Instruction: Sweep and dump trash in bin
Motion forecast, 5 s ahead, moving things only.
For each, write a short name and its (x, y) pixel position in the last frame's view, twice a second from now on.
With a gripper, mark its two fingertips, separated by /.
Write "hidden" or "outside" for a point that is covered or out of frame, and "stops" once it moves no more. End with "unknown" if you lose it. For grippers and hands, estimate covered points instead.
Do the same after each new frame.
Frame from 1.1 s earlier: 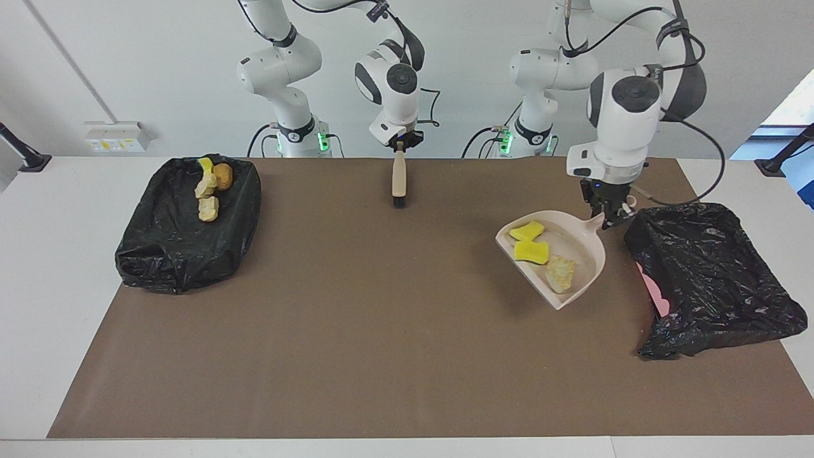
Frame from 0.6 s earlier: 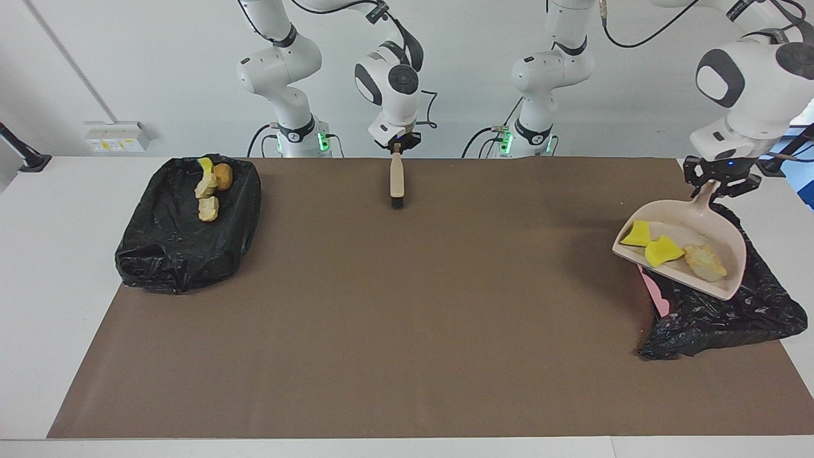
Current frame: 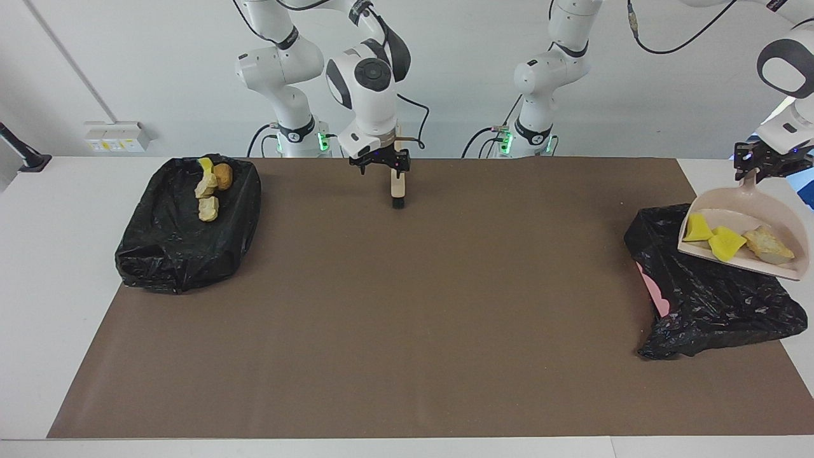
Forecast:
beige dustpan: (745, 229) (725, 195) (704, 182) (718, 175) (722, 173) (721, 172) (716, 174) (706, 187) (693, 210) (662, 238) (568, 262)
yellow sponge piece: (697, 228) (689, 214) (672, 210) (686, 207) (694, 210) (674, 230) (678, 233) (678, 233) hidden hidden (677, 232)
yellow sponge piece: (726, 243) (716, 223) (695, 229) (676, 233) (674, 233) (674, 250) (672, 259) (672, 260) (672, 260) hidden (672, 260)
piece of bread: (768, 244) (746, 208) (719, 201) (728, 197) (731, 198) (728, 196) (722, 249) stops
robot's left gripper: (742, 172)/(757, 174) (709, 147)/(722, 145) (695, 133)/(707, 132) (712, 126)/(723, 124) (717, 122)/(728, 120) (719, 122)/(730, 120) (714, 126)/(726, 124) (708, 140)/(721, 139) (675, 169)/(688, 171) (622, 197)/(635, 199) (557, 209)/(570, 212)
robot's right gripper: (359, 174)/(392, 179) (319, 186)/(355, 193) (243, 187)/(282, 193) (181, 170)/(223, 175) (145, 132)/(191, 137) (152, 133)/(199, 138) stops

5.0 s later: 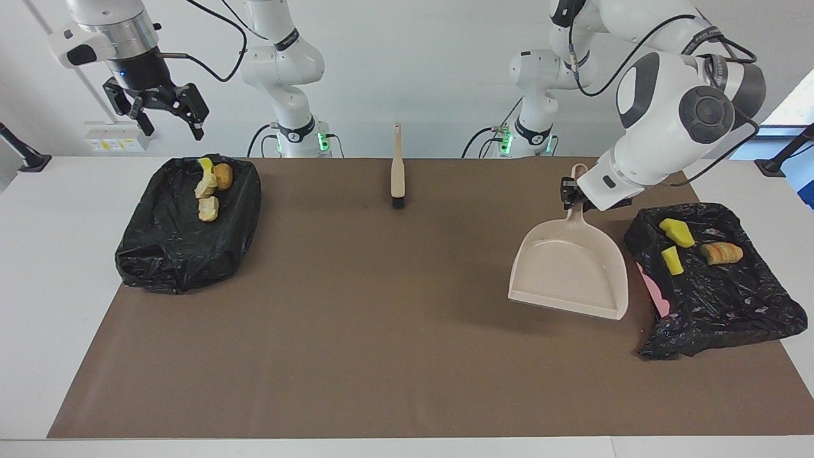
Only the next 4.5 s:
beige dustpan: (570, 262) (511, 272) (459, 276) (424, 275) (409, 289) stops
robot's left gripper: (558, 209)/(572, 211) (482, 224)/(494, 225) (444, 225)/(456, 226) (415, 231)/(427, 232) (400, 247)/(411, 247) (399, 250)/(419, 249) (426, 233)/(464, 231) (516, 222)/(557, 225) (571, 194)/(618, 201) (605, 145)/(653, 150)

